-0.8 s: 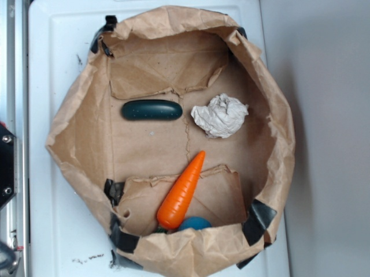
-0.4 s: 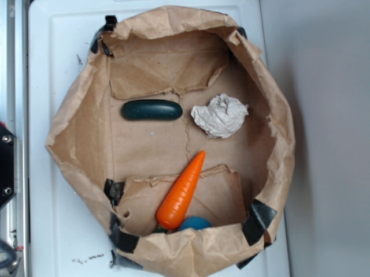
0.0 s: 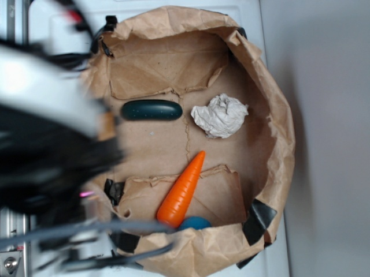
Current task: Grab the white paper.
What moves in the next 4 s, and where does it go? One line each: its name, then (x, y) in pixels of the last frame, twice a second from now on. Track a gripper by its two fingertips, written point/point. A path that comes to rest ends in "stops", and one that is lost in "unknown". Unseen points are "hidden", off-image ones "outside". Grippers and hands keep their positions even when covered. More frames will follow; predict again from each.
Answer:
crumpled white paper: (220, 116) (220, 116) (220, 116) (220, 116) (220, 116) (223, 117) (217, 113) (189, 110) (172, 109)
black robot gripper: (78, 214)/(78, 130) (138, 181)/(138, 97) (174, 161)/(174, 77) (181, 163)/(181, 85) (209, 159)/(209, 87) (227, 152)/(227, 86) (222, 127)/(222, 100) (198, 125)/(197, 96) (184, 123)/(183, 93)

